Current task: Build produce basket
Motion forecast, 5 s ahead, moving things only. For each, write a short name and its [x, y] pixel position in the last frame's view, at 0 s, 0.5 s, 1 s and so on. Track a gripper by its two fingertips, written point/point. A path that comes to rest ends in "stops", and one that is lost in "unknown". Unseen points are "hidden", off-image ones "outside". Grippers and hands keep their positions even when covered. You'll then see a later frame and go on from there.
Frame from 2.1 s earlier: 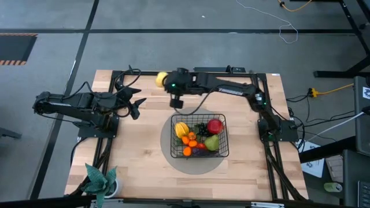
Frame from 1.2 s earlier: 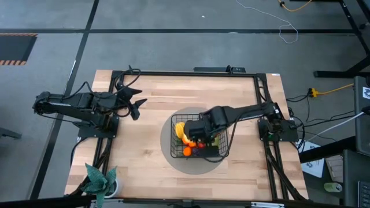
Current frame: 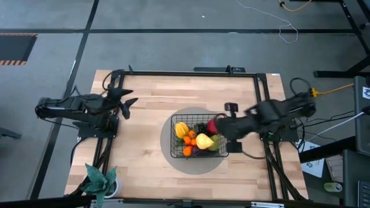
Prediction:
robot's left gripper: [134, 91]/[138, 97] [137, 96]/[139, 104] [137, 94]/[140, 102] [137, 94]/[140, 102] [137, 94]/[140, 102] [137, 94]/[140, 103] [138, 96]/[141, 104] [148, 112]/[148, 120] [149, 117]/[149, 125] stops
robot's right gripper: [220, 131]/[220, 130] [224, 150]/[224, 148] [225, 151]/[224, 149] [233, 145]/[232, 144] [235, 143]/[235, 141] [239, 141]/[238, 140] stops

